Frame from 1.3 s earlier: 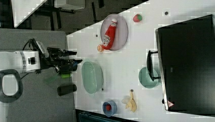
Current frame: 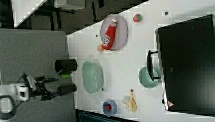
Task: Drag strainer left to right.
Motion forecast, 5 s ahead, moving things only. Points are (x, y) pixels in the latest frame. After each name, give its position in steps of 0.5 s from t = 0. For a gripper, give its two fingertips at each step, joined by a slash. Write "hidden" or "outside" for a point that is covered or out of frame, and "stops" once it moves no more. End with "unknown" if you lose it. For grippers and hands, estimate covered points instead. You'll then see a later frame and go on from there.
green oval strainer: (92, 77) (92, 77) (92, 77) (92, 77) (92, 77) (93, 77) (95, 75) (100, 74) (104, 73) (111, 73) (116, 72)
black robot gripper: (58, 80)/(61, 94) (70, 78)/(73, 90) (83, 74)/(85, 86) (94, 69)/(96, 82) (94, 69)/(96, 82) (95, 68)/(97, 81) (98, 66)/(99, 80) (103, 65)/(104, 79) (108, 64)/(109, 78) (114, 63)/(116, 78) (121, 62)/(122, 78)

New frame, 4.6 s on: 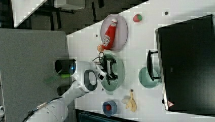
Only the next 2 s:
green oval strainer: (112, 72) (118, 72) (123, 72) (127, 71) (127, 71)
black robot gripper: (116, 62)/(118, 78) (123, 62)/(124, 78) (129, 61)/(130, 77) (134, 60)/(135, 76) (128, 64)/(132, 78)

